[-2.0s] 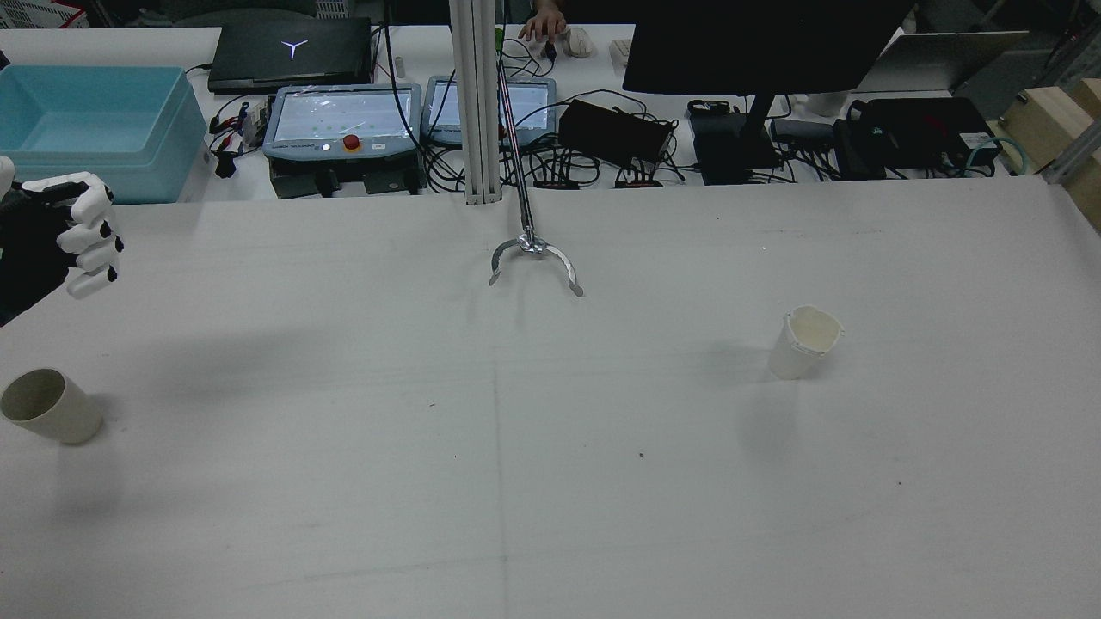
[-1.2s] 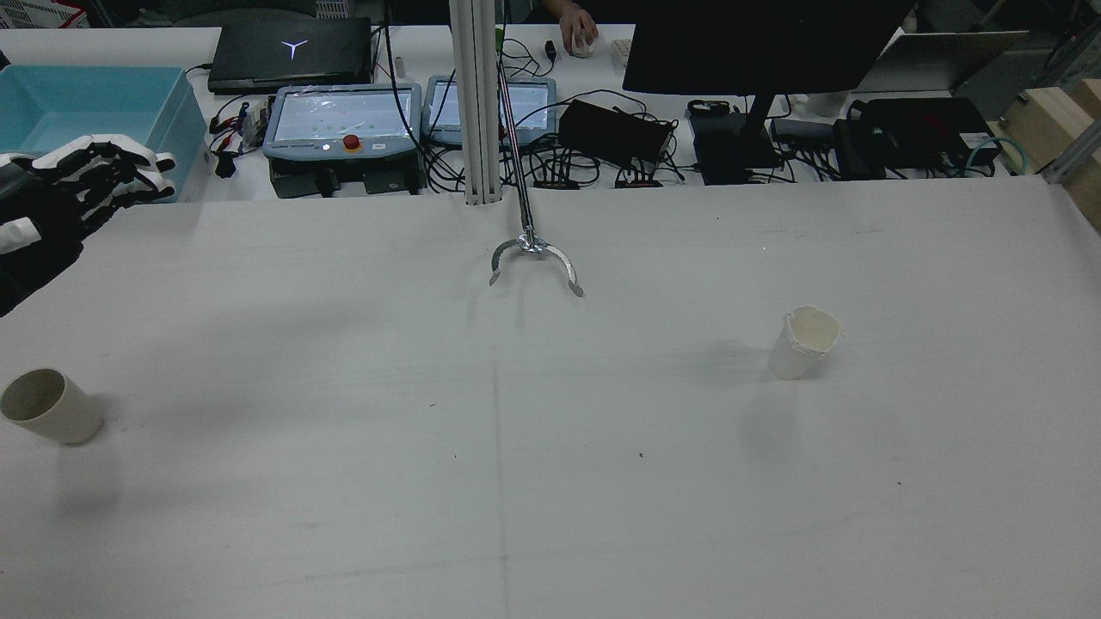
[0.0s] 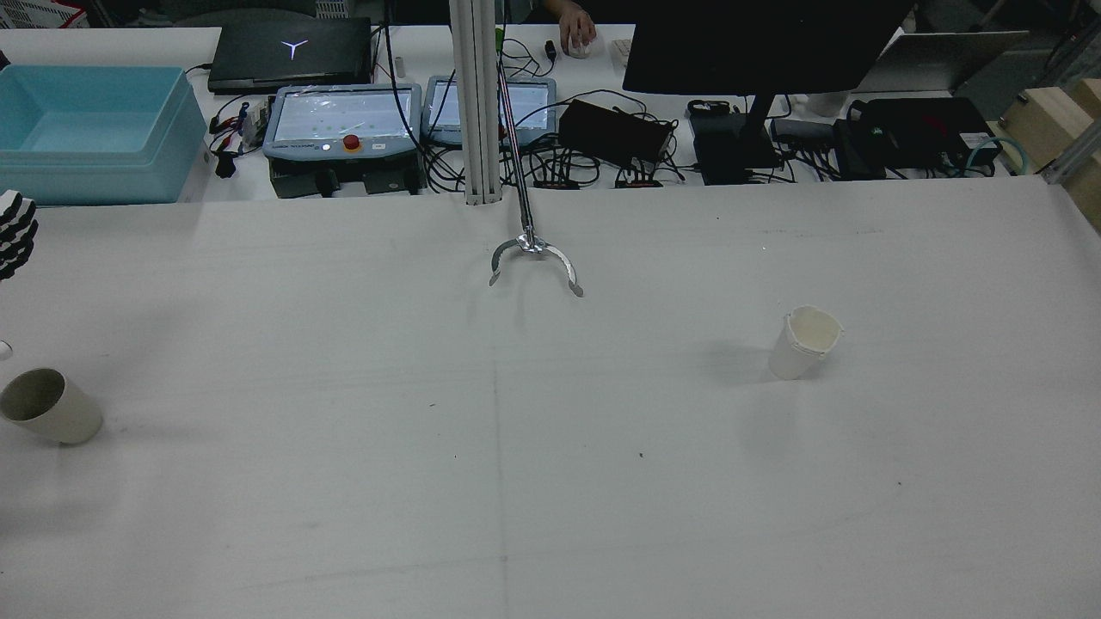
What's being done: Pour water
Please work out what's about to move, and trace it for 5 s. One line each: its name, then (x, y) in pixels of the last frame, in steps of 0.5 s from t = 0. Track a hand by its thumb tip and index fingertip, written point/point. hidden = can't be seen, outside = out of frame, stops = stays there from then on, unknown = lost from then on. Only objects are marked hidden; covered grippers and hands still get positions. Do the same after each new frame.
left robot hand: (9, 351)/(19, 194) (9, 386)/(6, 225) outside (0, 426)/(8, 281) (0, 447)/(28, 310) (1, 451)/(30, 313) (6, 453)/(35, 310) (10, 454)/(40, 306) (19, 454)/(49, 303) (43, 459)/(72, 311) (62, 454)/(91, 309)

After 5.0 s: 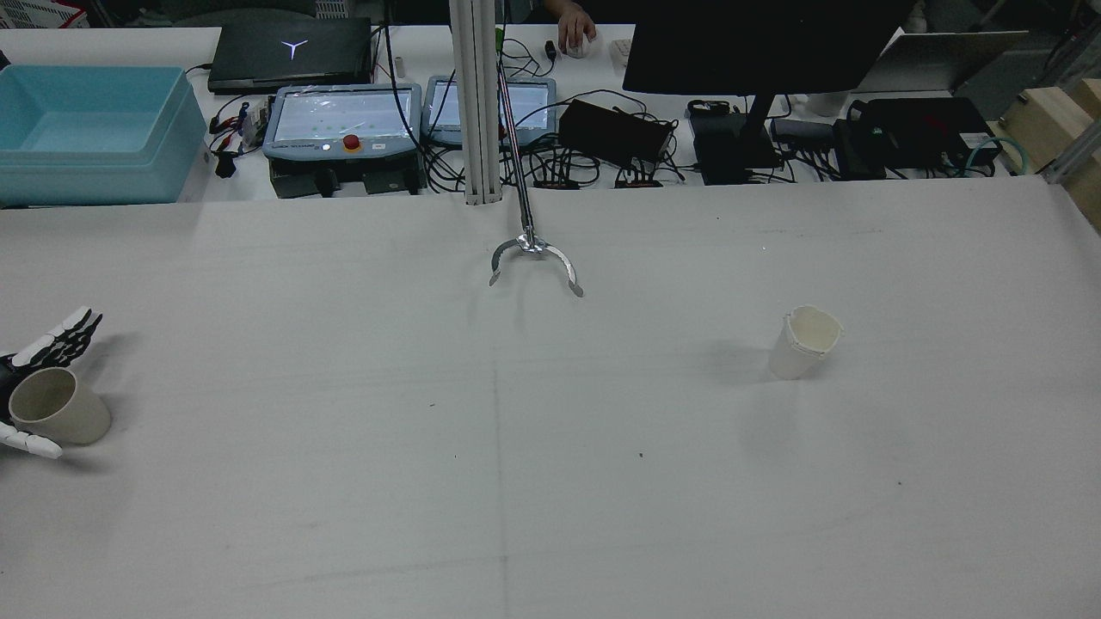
beige cup: (60, 406) (63, 400) (58, 392) (49, 388) (36, 389) (21, 391) (6, 392) (6, 385) (12, 372) stops
left robot hand: (62, 454)/(91, 309) (79, 429)/(104, 338) (79, 420)/(97, 355) (73, 415)/(86, 366) (60, 418)/(72, 369) (44, 419)/(55, 373) (24, 416)/(46, 375) (25, 407)/(64, 363) (33, 395)/(68, 354) stops
right robot hand: outside outside outside outside outside outside outside outside outside (1064, 196)/(1050, 133) (971, 236)/(958, 170)
human hand: (595, 36)/(581, 46) (595, 36)/(582, 46) (594, 36)/(583, 46) (593, 36)/(583, 46) (592, 36)/(583, 46) (592, 36)/(583, 46) (592, 36)/(583, 46) (594, 35)/(582, 43) (594, 31)/(582, 38) (580, 27)/(567, 35) (551, 33)/(535, 41)

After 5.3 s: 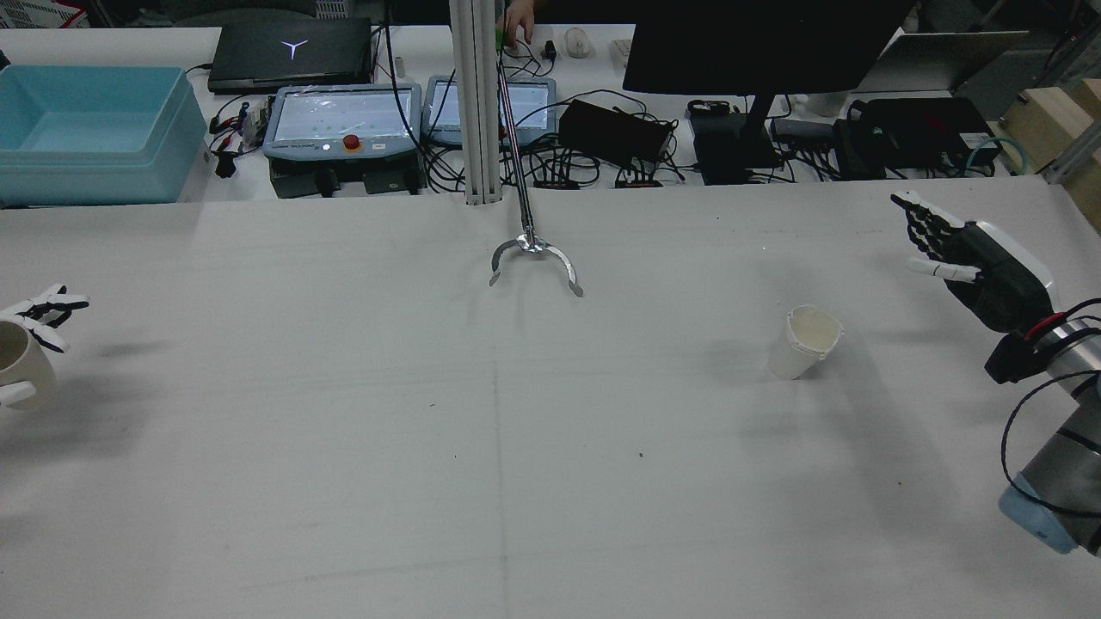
beige cup: (12, 365) (8, 367) (5, 370) (2, 373) (1, 380) (0, 388) (0, 392) hidden hidden hidden hidden
left robot hand: (34, 389)/(67, 349) (29, 391)/(62, 352) (24, 393)/(56, 354) (19, 393)/(51, 353) (12, 396)/(42, 356) (4, 399)/(33, 359) (0, 404)/(18, 363) (0, 409)/(3, 367) (0, 415)/(1, 374) outside outside
right robot hand: (907, 263)/(893, 196) (864, 297)/(848, 227) (829, 325)/(813, 252) (840, 314)/(831, 239) (840, 318)/(830, 245) (841, 322)/(830, 252) (837, 333)/(824, 263) (820, 346)/(811, 274) (806, 350)/(803, 275) (801, 351)/(800, 275) (797, 353)/(798, 277)
human hand: (530, 38)/(513, 45) (525, 26)/(508, 34) (520, 15)/(504, 23) (522, 13)/(508, 20) (547, 16)/(533, 26) (573, 20)/(558, 31) (588, 22)/(573, 34) stops

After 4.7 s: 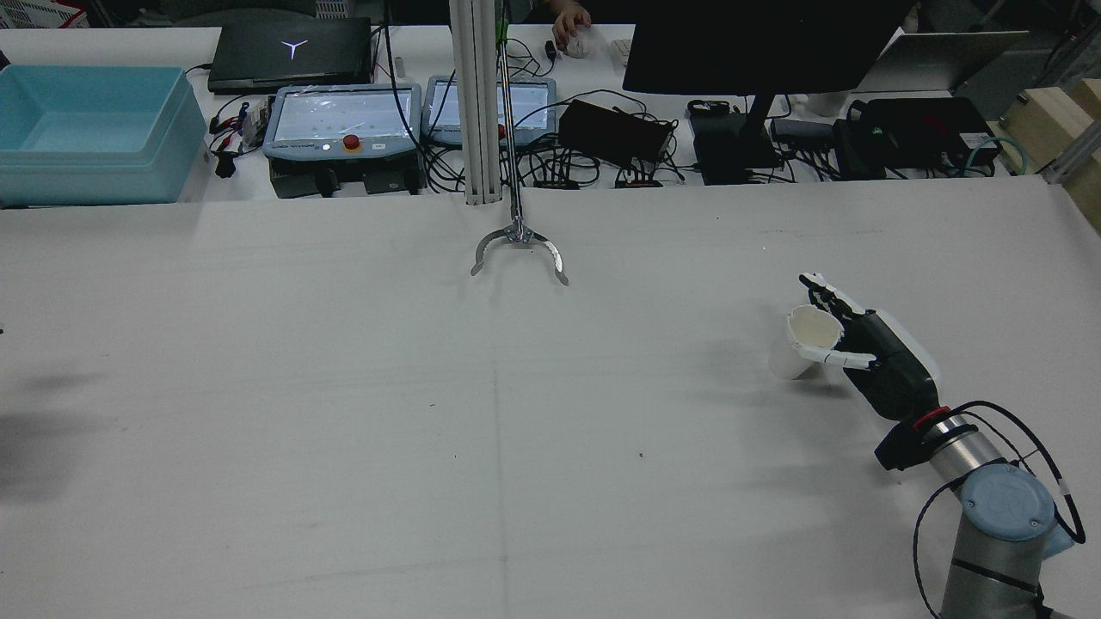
beige cup: hidden hidden hidden hidden hidden hidden hidden hidden hidden (180, 364) (330, 361)
white paper cup: (805, 342) (805, 342) (805, 342) (805, 342) (805, 342) (801, 341) (805, 342) (811, 344) (828, 328) (848, 308) (858, 297)
left robot hand: outside outside outside outside outside outside outside outside outside (205, 400)/(241, 364) (351, 404)/(384, 371)
right robot hand: (800, 351)/(800, 275) (796, 354)/(797, 278) (792, 367)/(796, 279) (793, 369)/(796, 285) (785, 368)/(788, 290) (777, 365)/(777, 300) (786, 363)/(784, 323) (784, 357)/(794, 333) (798, 338)/(810, 316) (819, 316)/(830, 296) (831, 304)/(843, 287)

